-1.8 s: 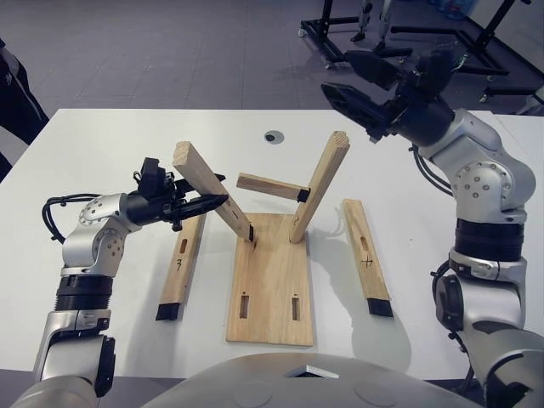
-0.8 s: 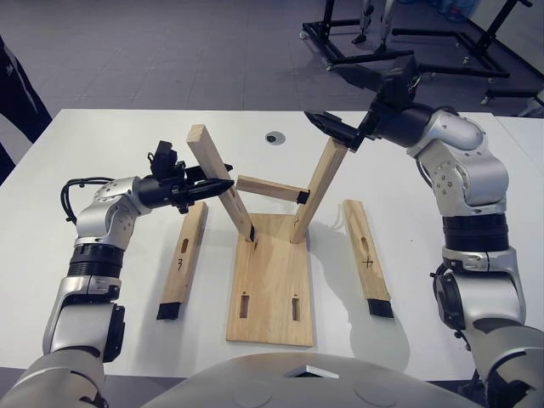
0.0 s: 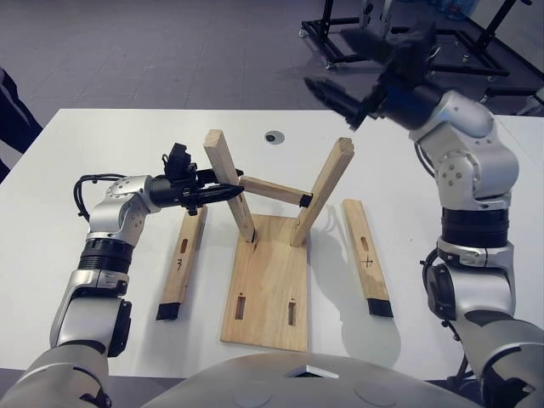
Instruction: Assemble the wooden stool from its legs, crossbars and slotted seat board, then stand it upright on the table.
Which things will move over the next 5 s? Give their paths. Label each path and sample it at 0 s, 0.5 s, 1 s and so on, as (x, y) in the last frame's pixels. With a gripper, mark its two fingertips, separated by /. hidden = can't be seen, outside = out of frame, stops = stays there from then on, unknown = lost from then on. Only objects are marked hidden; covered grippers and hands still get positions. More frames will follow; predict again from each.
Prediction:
slotted wooden seat board: (266, 281) (265, 282) (265, 282) (264, 282) (264, 282) (265, 282) (266, 282) (266, 282) (268, 281) (274, 279) (280, 277)
left gripper: (245, 189)/(243, 173) (245, 189)/(243, 173) (245, 189)/(244, 173) (245, 189)/(244, 173) (245, 190)/(245, 174) (244, 192)/(244, 176) (243, 194)/(243, 178) (243, 196)/(243, 179) (245, 199)/(245, 182) stops
right gripper: (304, 80)/(340, 32) (285, 116)/(314, 66) (267, 153)/(288, 100) (252, 182)/(266, 127) (255, 178)/(265, 120) (251, 177)/(263, 112) (258, 169)/(272, 101) (260, 153)/(279, 87) (254, 193)/(255, 135) (256, 200)/(258, 137) (258, 207)/(261, 140)

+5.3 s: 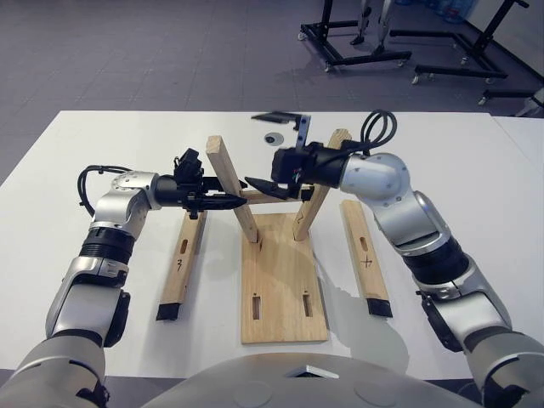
slotted wooden seat board: (280, 277) (282, 276) (280, 277) (280, 276) (279, 275) (271, 276) (264, 276) (268, 276) (272, 280) (267, 279) (273, 284)
wooden leg marked 1: (232, 190) (232, 190) (229, 190) (226, 190) (223, 189) (221, 188) (219, 186) (222, 187) (222, 188) (218, 189) (231, 192)
wooden leg marked 2: (321, 184) (321, 184) (319, 184) (314, 181) (310, 179) (307, 181) (303, 183) (306, 182) (306, 181) (302, 183) (319, 191)
short wooden crossbar: (276, 196) (276, 196) (275, 196) (270, 194) (266, 192) (263, 192) (260, 192) (264, 192) (264, 192) (259, 194) (274, 200)
left gripper: (247, 201)/(247, 185) (247, 202)/(247, 186) (244, 203)/(244, 187) (240, 203)/(241, 187) (237, 203)/(239, 187) (236, 202)/(237, 186) (235, 201)/(235, 185) (237, 202)/(238, 186) (237, 203)/(237, 186) (232, 206)/(234, 189) (246, 209)/(249, 192)
right gripper: (245, 178)/(251, 117) (251, 193)/(253, 136) (346, 139)/(376, 95) (331, 161)/(354, 123) (319, 180)/(335, 146) (313, 186)/(329, 151) (308, 192)/(323, 156) (314, 184)/(331, 148) (321, 160)/(342, 123) (316, 163)/(337, 125) (320, 163)/(347, 133)

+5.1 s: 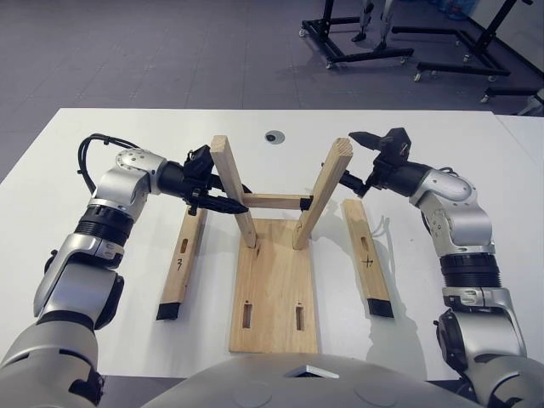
short wooden crossbar: hidden (120, 230) (120, 230) (120, 230) (122, 229) (124, 228) (115, 183) (147, 124) (223, 140) (244, 156) (257, 165)
left gripper: (249, 210)/(252, 193) (235, 182)/(234, 158) (183, 204)/(168, 190) (130, 225)/(102, 221) (122, 231)/(98, 230) (126, 234)/(109, 234) (122, 196)/(111, 198) (153, 147)/(140, 150) (220, 167)/(203, 166) (238, 184)/(221, 180) (248, 194)/(231, 188)
right gripper: (321, 163)/(348, 134) (328, 158)/(354, 127) (343, 151)/(378, 129) (358, 144)/(402, 132) (360, 140)/(405, 130) (359, 136)/(402, 126) (373, 114)/(415, 111) (380, 93)/(405, 90) (337, 109)/(338, 94) (286, 120)/(286, 108) (255, 125)/(255, 117)

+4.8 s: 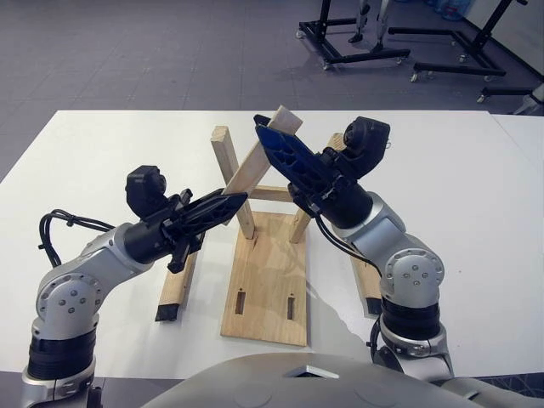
short wooden crossbar: (257, 165) (257, 166) (264, 150) (343, 212) (380, 175) (377, 222) (381, 222) (383, 220) (383, 213) (383, 205) (382, 198)
wooden leg marked 4: (366, 257) (366, 257) (366, 257) (366, 257) (366, 257) (366, 257) (366, 256) (368, 255) (370, 248) (371, 239) (371, 232)
left gripper: (248, 194)/(231, 188) (247, 195)/(230, 189) (229, 162)/(226, 157) (184, 146)/(178, 144) (156, 173)/(141, 176) (154, 154)/(138, 156) (162, 152)/(146, 154) (172, 156)/(156, 157) (176, 159)/(160, 160) (178, 161)/(163, 162) (180, 163)/(164, 164)
right gripper: (256, 127)/(254, 116) (254, 123)/(256, 118) (269, 108)/(273, 104) (347, 175)/(352, 173) (380, 148)/(386, 145) (374, 198)/(382, 199) (380, 197)/(392, 199) (382, 195)/(396, 198) (380, 190)/(397, 192) (378, 184)/(397, 185) (380, 167)/(403, 166)

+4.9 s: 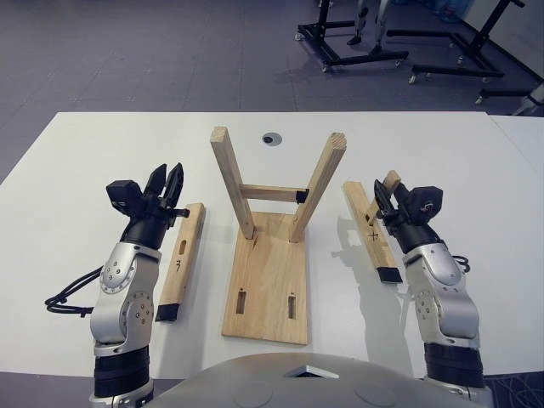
short wooden crossbar: (382, 198) (383, 198) (385, 199) (386, 202) (386, 203) (391, 206) (388, 206) (386, 206) (393, 200) (477, 112) (433, 101)
wooden leg marked 4: (371, 232) (372, 232) (373, 233) (374, 237) (375, 238) (377, 240) (376, 240) (375, 240) (382, 231) (423, 110) (342, 114)
left gripper: (180, 163)/(165, 164) (181, 165)/(166, 166) (192, 173)/(177, 174) (193, 180)/(180, 180) (193, 177)/(179, 178) (190, 177)/(176, 178) (195, 181)/(181, 182) (200, 185)/(185, 185) (203, 187)/(189, 188) (228, 169)/(217, 164) (248, 184)/(243, 164)
right gripper: (376, 179)/(397, 180) (392, 119)/(423, 115) (388, 92)/(420, 88) (373, 137)/(400, 132) (372, 125)/(398, 120) (416, 81)/(439, 83) (391, 159)/(418, 159) (365, 237)/(396, 234) (371, 244)/(397, 242) (401, 154)/(422, 157) (347, 179)/(359, 161)

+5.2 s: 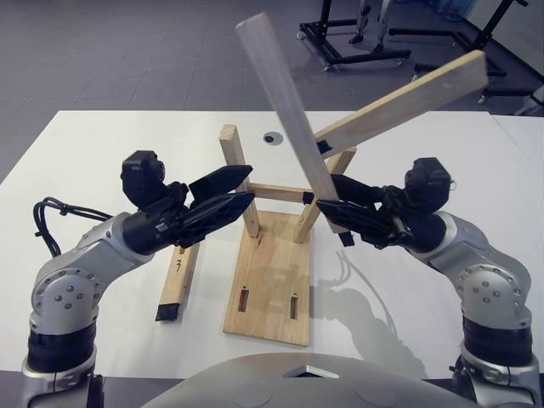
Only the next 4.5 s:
slotted wooden seat board: (270, 276) (270, 276) (270, 276) (272, 275) (275, 272) (279, 269) stops
short wooden crossbar: (400, 106) (342, 135) (324, 143) (311, 157) (288, 188) (264, 218) (273, 236) (282, 253) (289, 258) (294, 262)
wooden leg marked 4: (297, 131) (253, 168) (245, 174) (235, 182) (215, 204) (196, 225) (207, 239) (219, 253) (227, 256) (233, 259)
left gripper: (255, 194)/(252, 167) (263, 165)/(256, 148) (267, 159)/(265, 145) (258, 170)/(256, 154) (240, 200)/(238, 178) (223, 231)/(220, 203) (234, 247)/(232, 218) (246, 262)/(244, 233) (254, 267)/(252, 236) (259, 268)/(257, 238)
right gripper: (317, 202)/(325, 174) (285, 224)/(292, 193) (275, 225)/(282, 196) (287, 211)/(295, 182) (326, 180)/(332, 147) (364, 149)/(369, 112) (359, 142)/(365, 109) (355, 135)/(360, 106) (352, 135)/(357, 108) (350, 142)/(356, 115)

